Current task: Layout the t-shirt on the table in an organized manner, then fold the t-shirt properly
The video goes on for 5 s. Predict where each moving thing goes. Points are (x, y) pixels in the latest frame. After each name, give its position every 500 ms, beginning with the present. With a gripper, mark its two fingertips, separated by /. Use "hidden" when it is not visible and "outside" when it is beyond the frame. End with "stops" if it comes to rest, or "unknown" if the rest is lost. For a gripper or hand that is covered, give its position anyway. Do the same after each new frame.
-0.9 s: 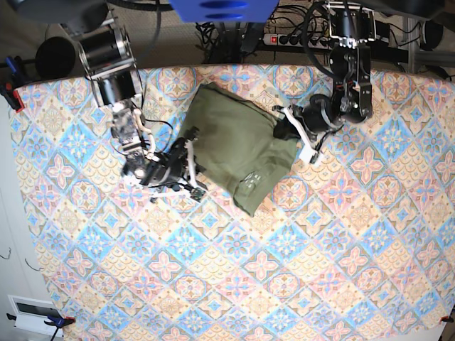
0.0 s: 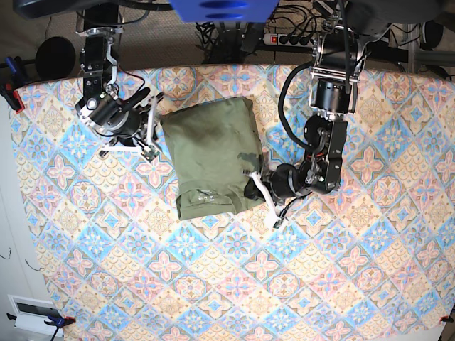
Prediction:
olive green t-shirt: (214, 158) (216, 158) (219, 157) (221, 157) (219, 157) (196, 162) (155, 174) (125, 182) stops
robot's left gripper: (250, 187)/(250, 186) (300, 192)/(299, 192) (315, 180)/(315, 180) (316, 168)/(316, 168) (317, 162)/(316, 162) (317, 169)/(316, 169) (317, 167)/(317, 167) (315, 163)/(315, 163) (317, 162)/(316, 162) (345, 120)/(345, 120) (375, 63)/(375, 63)
robot's right gripper: (147, 134)/(145, 136) (213, 145)/(210, 147) (235, 152)/(233, 154) (255, 144)/(253, 145) (256, 136)/(255, 137) (220, 147)/(219, 148) (163, 165)/(162, 166) (146, 175)/(144, 176) (125, 166)/(123, 167) (103, 102)/(101, 103) (93, 47)/(91, 48)

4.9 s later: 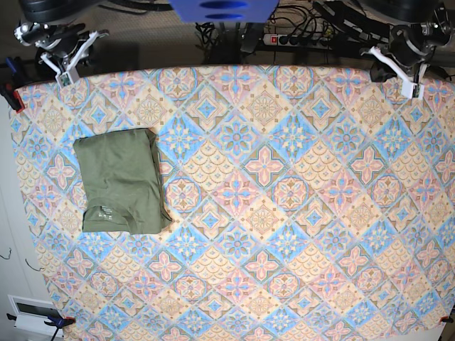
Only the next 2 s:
robot's left gripper: (373, 71)/(373, 71) (363, 20)/(363, 20) (326, 10)/(326, 10) (305, 14)/(305, 14) (292, 16)/(291, 16)
robot's right gripper: (96, 53)/(93, 53) outside outside (158, 4)/(158, 4) (155, 5)/(154, 5)

